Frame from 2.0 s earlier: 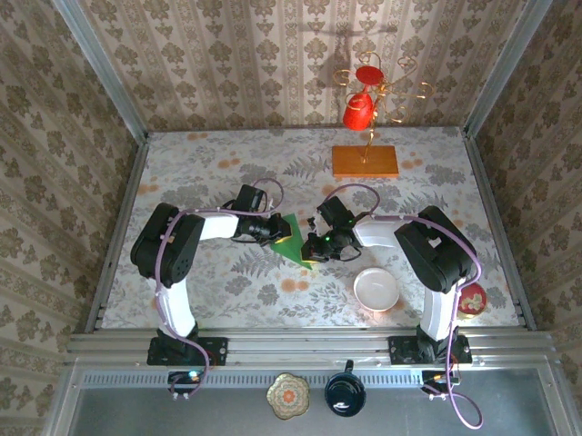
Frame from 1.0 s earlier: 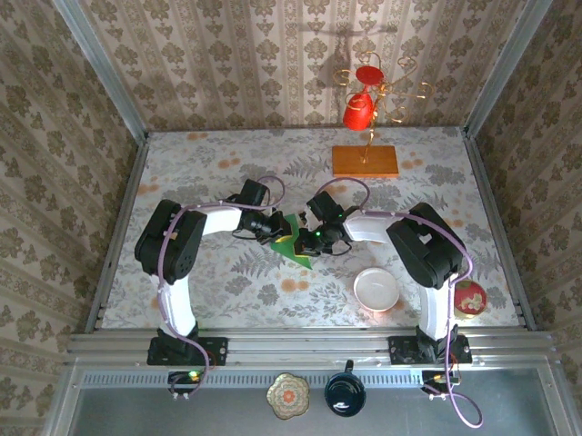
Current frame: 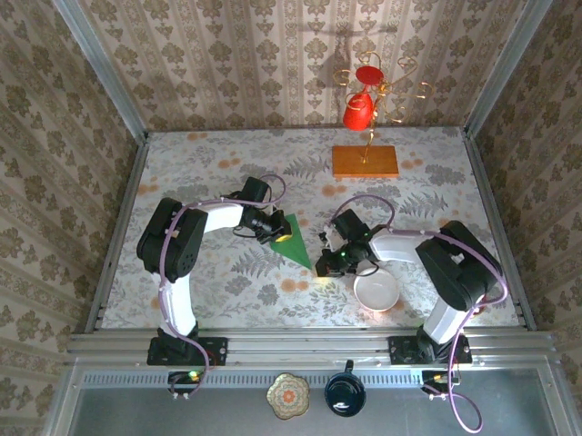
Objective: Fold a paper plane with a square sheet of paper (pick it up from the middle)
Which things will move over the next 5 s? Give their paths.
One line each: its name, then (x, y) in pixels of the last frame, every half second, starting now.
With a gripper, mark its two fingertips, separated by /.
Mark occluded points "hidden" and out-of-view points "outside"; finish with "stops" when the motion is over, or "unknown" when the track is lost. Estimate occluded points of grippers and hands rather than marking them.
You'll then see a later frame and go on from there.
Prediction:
robot's left gripper: (289, 237)/(290, 236) (289, 236)/(290, 236) (290, 236)/(291, 235) (295, 245)/(297, 244) (297, 246)/(298, 246) (287, 235)/(288, 235) (269, 219)/(270, 218) (250, 202)/(253, 200) (245, 225)/(261, 215) (251, 230)/(271, 216) (258, 229)/(275, 218)
robot's right gripper: (318, 274)/(318, 274) (303, 250)/(303, 250) (304, 255)/(304, 255) (304, 256)/(304, 256) (304, 256)/(304, 256) (305, 258)/(306, 258) (305, 257)/(306, 257) (302, 254)/(307, 255) (304, 229)/(315, 231) (298, 233)/(305, 234) (299, 229)/(299, 229)

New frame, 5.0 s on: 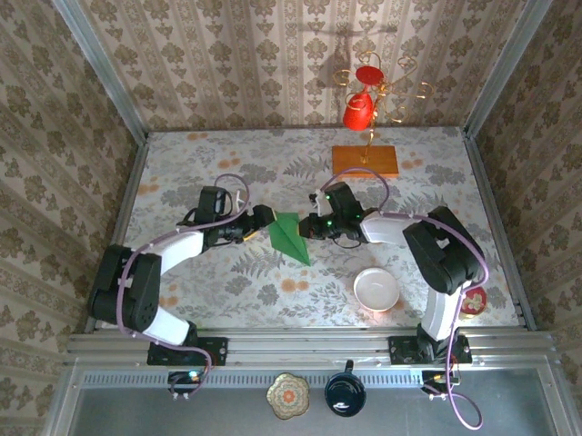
green folded paper: (288, 236) (283, 205) (284, 203) (284, 200) (282, 196) (278, 191) (274, 186) (277, 197) (285, 219) stops
robot's left gripper: (258, 229)/(275, 218) (279, 216)/(291, 211) (287, 209)/(293, 207) (286, 207)/(290, 206) (288, 208)/(290, 208) (281, 205)/(283, 205) (271, 202)/(273, 203) (273, 218)/(274, 219) (278, 224)/(282, 228) (295, 230)/(303, 234) (268, 220)/(280, 219)
robot's right gripper: (299, 230)/(299, 230) (295, 200)/(295, 200) (294, 195)/(295, 195) (296, 195)/(296, 195) (296, 193)/(299, 196) (319, 192)/(328, 198) (356, 207)/(370, 213) (368, 210)/(382, 217) (369, 212)/(383, 219) (368, 211)/(384, 219) (354, 214)/(369, 223)

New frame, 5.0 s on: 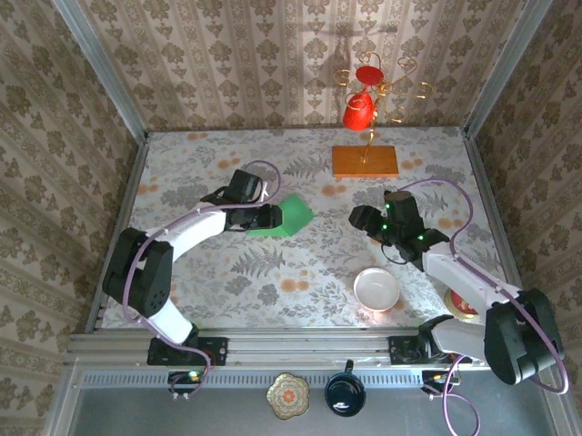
green folded paper: (285, 219) (285, 219) (290, 223) (296, 228) (299, 230) (298, 228) (297, 227) stops
robot's left gripper: (269, 220)/(280, 220) (267, 224)/(278, 222) (282, 234)/(291, 231) (288, 226)/(297, 223) (284, 233)/(294, 230) (284, 234)/(292, 228) stops
robot's right gripper: (354, 214)/(370, 223) (334, 219)/(349, 227) (321, 230)/(335, 241) (317, 232)/(330, 243) (313, 234)/(326, 245) (305, 238)/(314, 246) (304, 237)/(311, 244) (303, 227)/(309, 234) (309, 232)/(314, 239) (306, 228)/(310, 233) (306, 227)/(307, 227)

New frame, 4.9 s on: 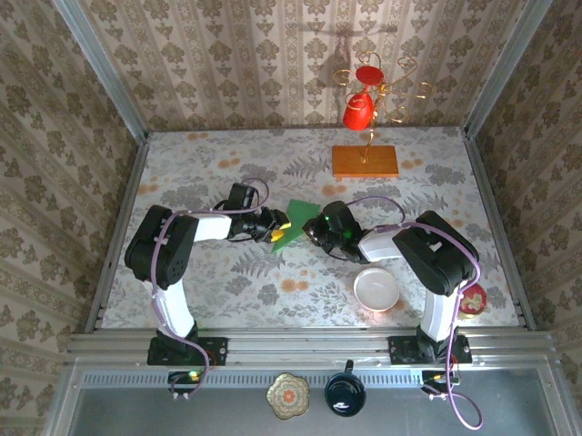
green folded paper: (296, 223) (303, 223) (314, 224) (319, 225) (319, 226) (319, 226) (318, 226) (317, 229) (315, 231) stops
robot's left gripper: (283, 232)/(289, 225) (276, 229)/(289, 223) (287, 231)/(302, 238) (304, 235)/(315, 249) (309, 235)/(315, 244) (310, 237)/(313, 242) (306, 240)/(308, 242) (303, 240)/(303, 240) (308, 241)/(308, 241) stops
robot's right gripper: (306, 226)/(307, 228) (313, 225)/(313, 225) (325, 226)/(326, 226) (327, 226)/(327, 226) (326, 227)/(326, 227) (327, 221)/(335, 234) (348, 215)/(358, 231) (348, 221)/(360, 235) (327, 225)/(343, 234) (318, 230)/(334, 238) (317, 233)/(331, 239)

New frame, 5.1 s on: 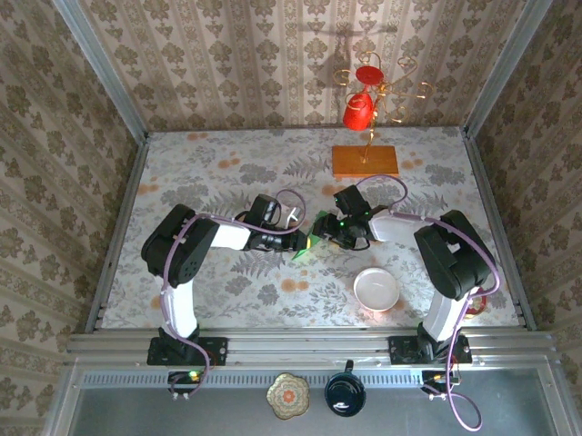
robot's left gripper: (310, 245)/(310, 245) (310, 244)/(310, 244) (306, 243)/(309, 242) (297, 248)/(308, 247) stops
robot's right gripper: (317, 233)/(331, 239) (319, 234)/(332, 239) (320, 234)/(333, 240) (320, 234)/(333, 240) (320, 234)/(333, 240) (319, 234)/(334, 240) (320, 235)/(333, 241) (320, 236)/(333, 241) (323, 235)/(338, 240) (308, 229)/(316, 231) (311, 232)/(317, 235)

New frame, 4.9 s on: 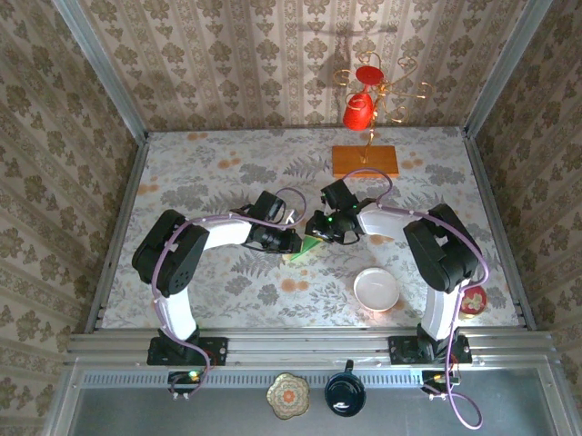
robot's left gripper: (297, 250)/(300, 250) (297, 250)/(300, 250) (297, 250)/(299, 250) (294, 248)/(298, 248) (303, 244)/(304, 244) (310, 244)/(311, 244) (309, 246)/(309, 246) (304, 246)/(305, 246) (295, 252)/(296, 252) (280, 266)/(280, 266) (294, 254)/(294, 254)

